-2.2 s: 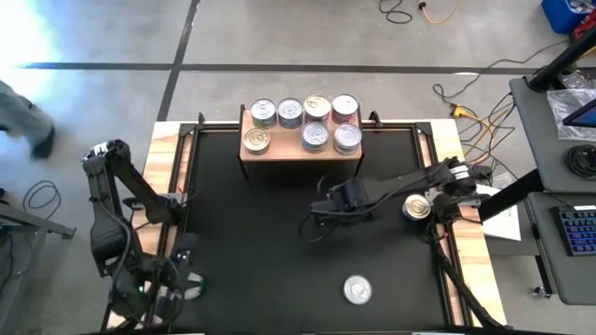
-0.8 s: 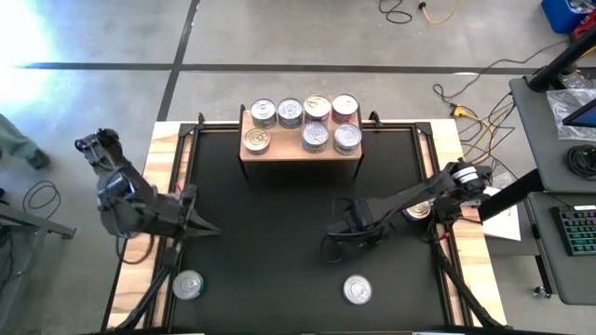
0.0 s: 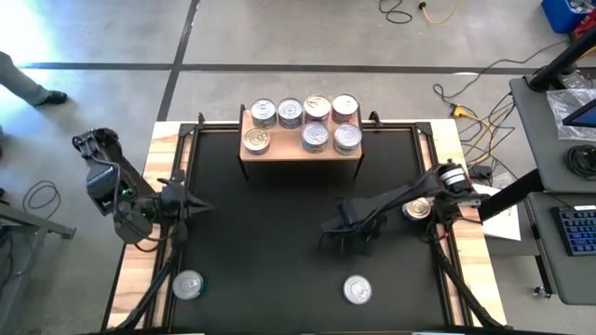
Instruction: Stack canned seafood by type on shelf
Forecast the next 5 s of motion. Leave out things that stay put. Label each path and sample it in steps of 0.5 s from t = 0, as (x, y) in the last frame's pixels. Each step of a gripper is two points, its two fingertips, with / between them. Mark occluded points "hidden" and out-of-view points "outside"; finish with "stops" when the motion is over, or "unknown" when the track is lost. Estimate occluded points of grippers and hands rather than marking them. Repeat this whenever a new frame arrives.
gold-lidded can: (416, 207) (416, 207) (416, 207) (403, 212) (371, 223) (361, 228) (316, 246) (301, 252) (296, 253) (292, 255) (292, 255)
left gripper: (214, 207)/(213, 208) (237, 199)/(237, 202) (245, 195)/(245, 197) (237, 196)/(236, 198) (225, 207)/(223, 210) (207, 240)/(205, 243) (216, 256)/(213, 260) (228, 256)/(220, 266) (239, 252)/(226, 270) (250, 248)/(232, 274) (260, 246)/(245, 272)
right gripper: (321, 226)/(322, 230) (365, 209)/(369, 221) (402, 198)/(403, 223) (401, 200)/(402, 225) (367, 211)/(372, 237) (355, 217)/(362, 241) (335, 196)/(337, 227) (319, 202)/(322, 236) (305, 217)/(309, 253) (292, 232)/(297, 269) (288, 223)/(292, 260)

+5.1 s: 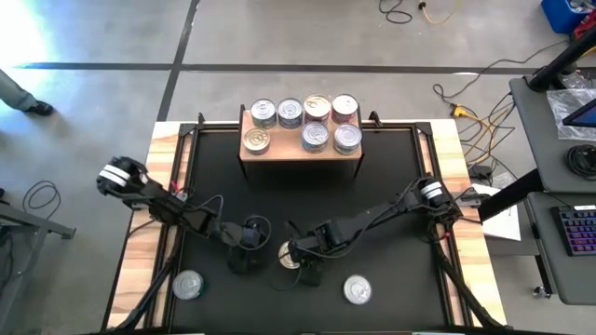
gold-lidded can: (292, 255) (292, 255) (292, 255) (294, 253) (277, 226) (259, 198) (241, 170) (250, 145) (255, 135) stops
left gripper: (263, 246)/(248, 272) (292, 242)/(276, 269) (298, 242)/(285, 268) (299, 241)/(288, 266) (282, 213)/(273, 239) (264, 186)/(257, 211) (247, 158)/(242, 183) (257, 135)/(251, 158) (262, 125)/(255, 148) stops
right gripper: (287, 221)/(292, 258) (287, 226)/(293, 260) (288, 228)/(294, 261) (292, 230)/(297, 262) (282, 207)/(286, 235) (272, 184)/(275, 208) (263, 161)/(264, 181) (257, 144)/(258, 155) (257, 130)/(259, 136) stops

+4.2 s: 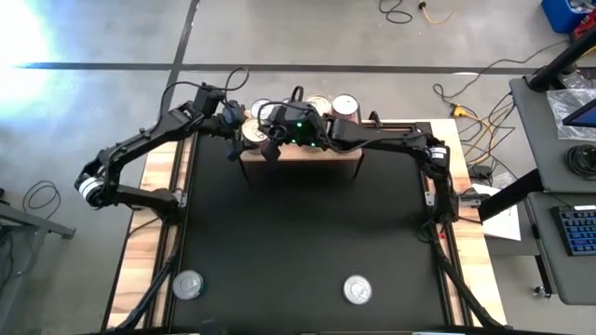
left gripper: (263, 124)/(255, 146) (263, 124)/(255, 146) (263, 124)/(254, 147) (262, 123)/(253, 147) (261, 120)/(250, 146) (255, 122)/(245, 149) (232, 146)/(230, 169) (221, 177)/(221, 198) (226, 220)/(218, 241) (232, 263)/(216, 285) (249, 276)/(232, 296)
right gripper: (259, 128)/(261, 133) (255, 129)/(257, 134) (251, 130)/(253, 135) (249, 131)/(251, 136) (251, 131)/(253, 136) (252, 130)/(254, 135) (250, 126)/(252, 130) (262, 147)/(263, 156) (295, 208)/(296, 227) (329, 268)/(328, 298) (342, 274)/(348, 300)

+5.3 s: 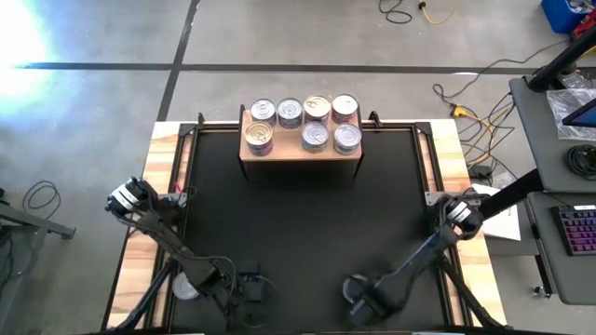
silver-lidded can: (358, 289) (347, 283) (311, 275) (288, 260) (285, 257) (285, 257) (285, 257) (284, 257) (284, 257) (282, 256) (281, 250)
left gripper: (260, 283)/(241, 303) (275, 275)/(257, 299) (292, 262)/(276, 288) (292, 251)/(277, 277) (287, 246)/(273, 272) (282, 244)/(270, 270) (280, 242)/(267, 269) (280, 243)/(267, 270) (279, 242)/(266, 270) (275, 238)/(263, 266) (279, 235)/(266, 262)
right gripper: (349, 278)/(360, 301) (339, 272)/(349, 296) (310, 262)/(319, 286) (310, 260)/(318, 283) (305, 255)/(313, 279) (298, 248)/(304, 275) (294, 245)/(298, 272) (293, 245)/(295, 273) (293, 247)/(294, 275) (296, 250)/(294, 278) (297, 242)/(294, 270)

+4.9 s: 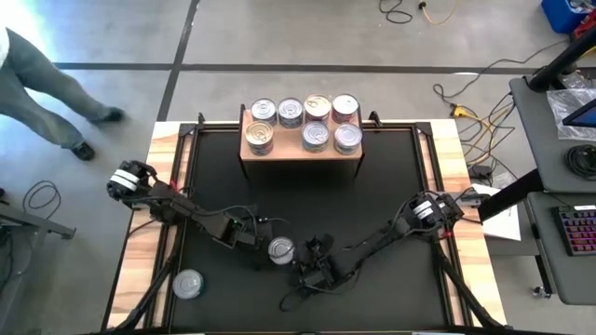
silver-lidded can: (281, 250) (282, 249) (284, 247) (285, 246) (282, 243) (279, 241) (277, 238) (278, 247) (278, 252) (277, 240) (276, 220)
left gripper: (278, 235)/(265, 262) (282, 235)/(269, 261) (287, 235)/(273, 261) (291, 234)/(277, 260) (285, 231)/(273, 257) (280, 228)/(268, 254) (275, 225)/(264, 251) (281, 234)/(268, 258) (282, 235)/(267, 258) (257, 208)/(248, 226) (236, 181)/(234, 187)
right gripper: (297, 243)/(294, 271) (295, 240)/(291, 267) (293, 237)/(287, 263) (291, 234)/(283, 260) (288, 231)/(281, 257) (285, 229)/(279, 254) (282, 227)/(277, 251) (284, 235)/(279, 260) (284, 240)/(280, 265) (282, 228)/(277, 253) (280, 209)/(275, 233)

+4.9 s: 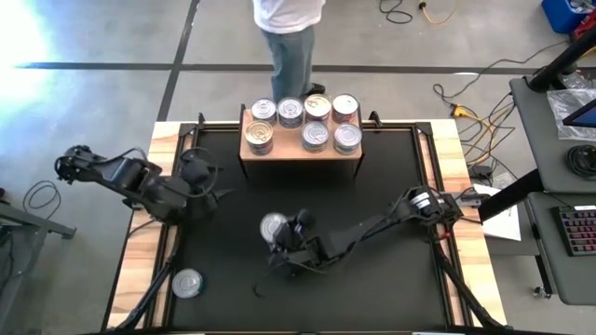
silver-lidded can: (275, 228) (280, 187) (285, 152) (287, 141) hidden hidden hidden hidden hidden hidden hidden
left gripper: (235, 190)/(231, 194) (242, 147)/(246, 160) (252, 112)/(260, 133) (271, 109)/(269, 130) (284, 122)/(278, 130) (286, 128)/(281, 133) (287, 132)/(283, 135) (287, 132)/(283, 135) (288, 131)/(284, 134) (289, 130)/(285, 133) (295, 119)/(292, 122)
right gripper: (279, 217)/(274, 241) (282, 177)/(278, 200) (284, 142)/(282, 165) (286, 131)/(283, 154) stops

